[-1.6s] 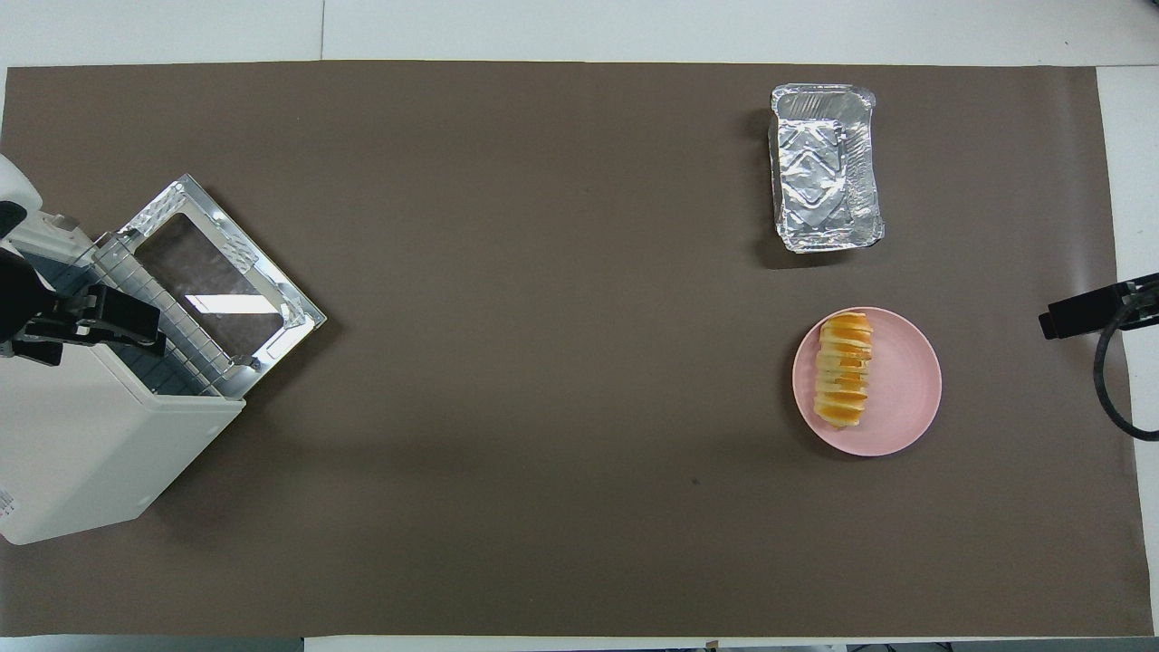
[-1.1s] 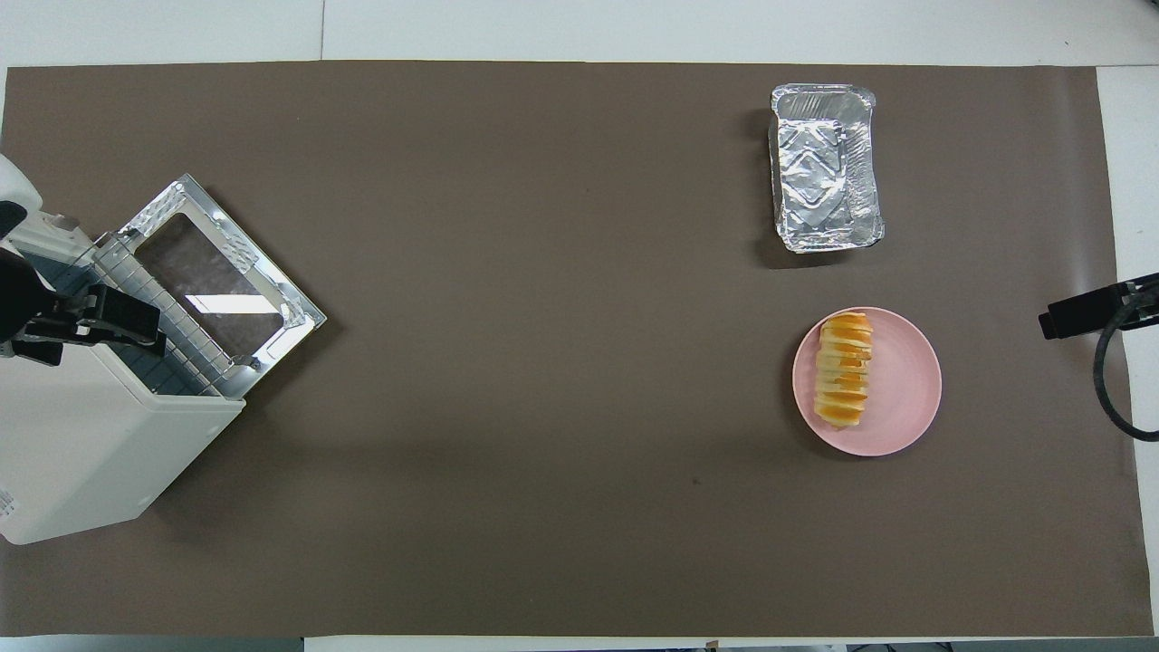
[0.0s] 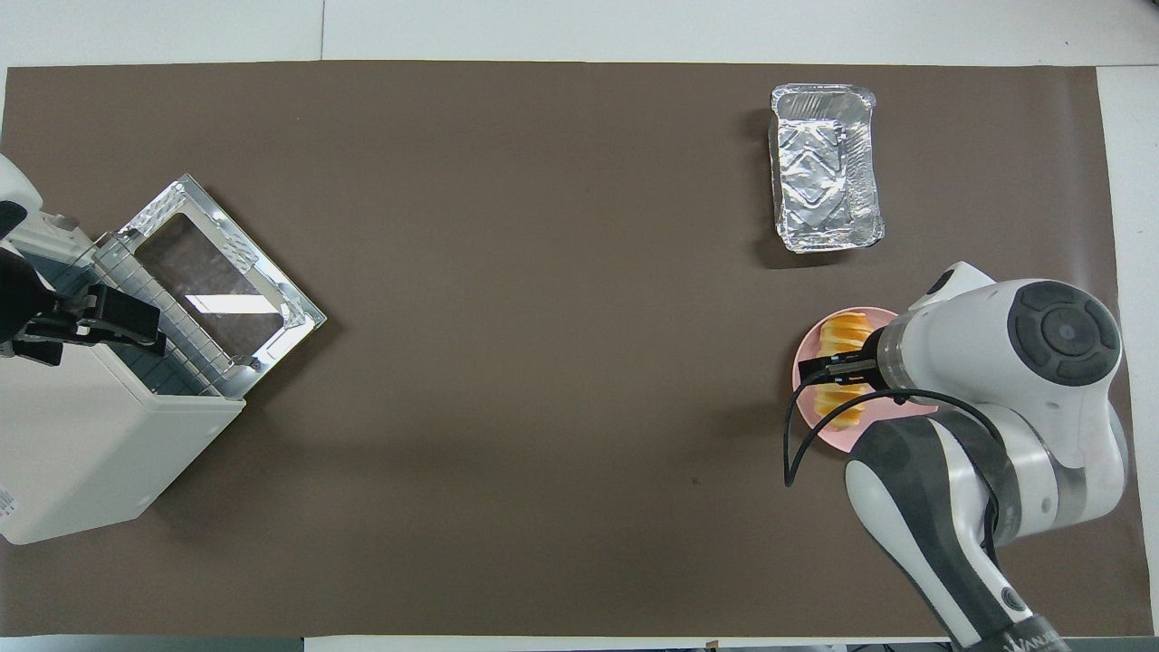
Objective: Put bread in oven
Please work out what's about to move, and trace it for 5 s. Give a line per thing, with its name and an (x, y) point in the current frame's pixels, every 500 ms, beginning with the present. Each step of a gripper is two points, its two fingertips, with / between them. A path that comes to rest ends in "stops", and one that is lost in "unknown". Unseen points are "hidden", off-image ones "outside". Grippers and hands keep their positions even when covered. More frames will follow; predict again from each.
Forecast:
golden ridged bread: (844, 369) (844, 369) (844, 369) (840, 369) (842, 369) (862, 331) (870, 256) (846, 184) (818, 167) (804, 173) (802, 176)
robot's right gripper: (889, 365)/(817, 373) (889, 337)/(822, 340) (876, 344)/(811, 347) (861, 349)/(821, 352) (847, 350)/(834, 351) (870, 328)/(862, 329) (891, 221)/(882, 222) (852, 159)/(844, 161) (825, 140)/(818, 141) (835, 149)/(805, 156) (911, 131)/(846, 150)

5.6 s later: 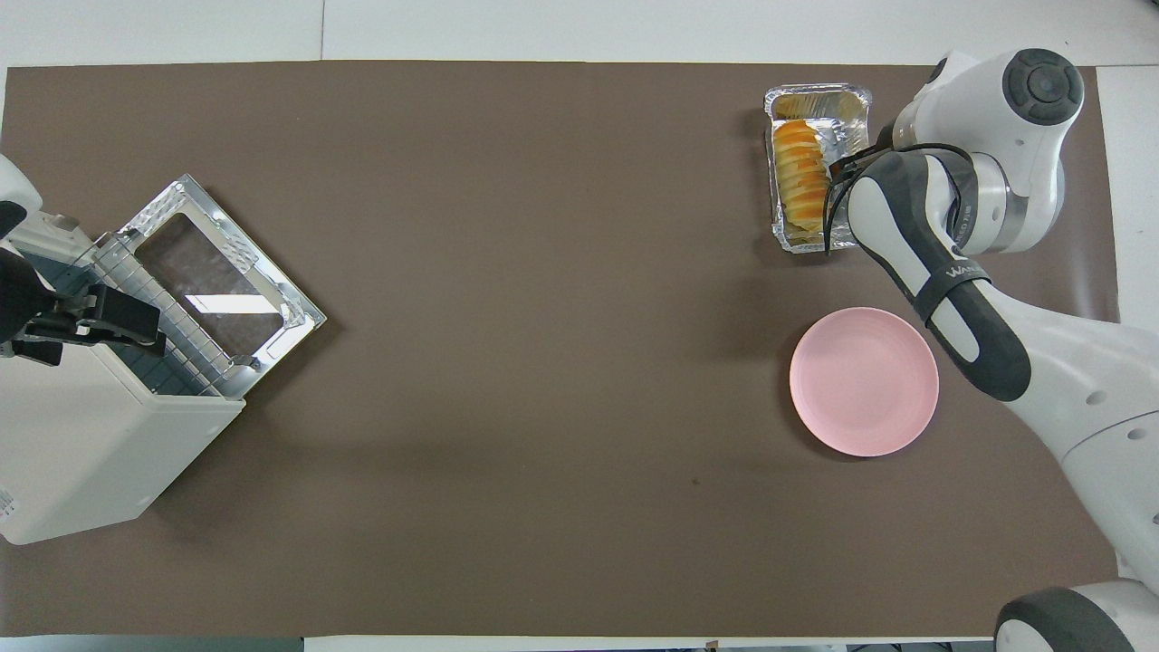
golden ridged bread: (802, 176) (806, 176) (794, 207) (633, 255) (529, 310) (524, 320) stops
aluminium foil tray: (822, 167) (826, 169) (805, 196) (637, 244) (537, 304) (533, 317) stops
robot's left gripper: (153, 344)/(54, 353) (153, 344)/(54, 353) (153, 344)/(54, 353) (153, 344)/(54, 353) (153, 344)/(54, 353) (155, 343)/(56, 352) (268, 307)/(171, 310) (397, 277)/(315, 296) (574, 294)/(504, 307) (615, 304)/(552, 314) (593, 324)/(577, 328)
robot's right gripper: (886, 159)/(841, 174) (865, 167)/(864, 167) (864, 167)/(863, 167) (682, 229)/(681, 229) (574, 296)/(573, 296) (585, 309)/(576, 309) (632, 312)/(570, 303) (812, 235)/(736, 229) (981, 219)/(899, 228) (1135, 295)/(1037, 316) outside/(1064, 328)

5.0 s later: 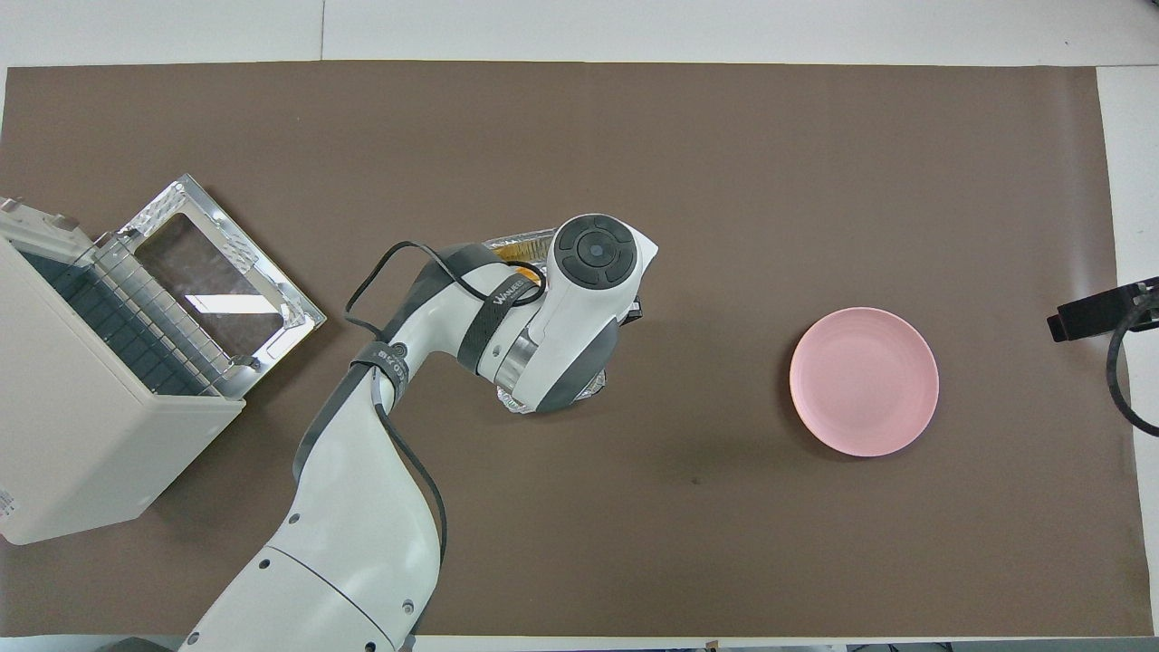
golden ridged bread: (531, 321) (433, 294) (283, 255) (183, 271) (154, 305) (132, 319) (121, 326) stops
aluminium foil tray: (540, 319) (436, 294) (280, 257) (182, 270) (149, 298) (128, 303) (116, 307) stops
robot's left gripper: (598, 323)/(577, 327) (528, 302)/(528, 302) (321, 214)/(320, 214) (244, 229)/(243, 229) (201, 266)/(200, 266) (180, 282)/(179, 283) (169, 291)/(168, 292) (178, 293)/(155, 307) (196, 259)/(129, 300) (184, 220)/(106, 259) (102, 300)/(1, 314)

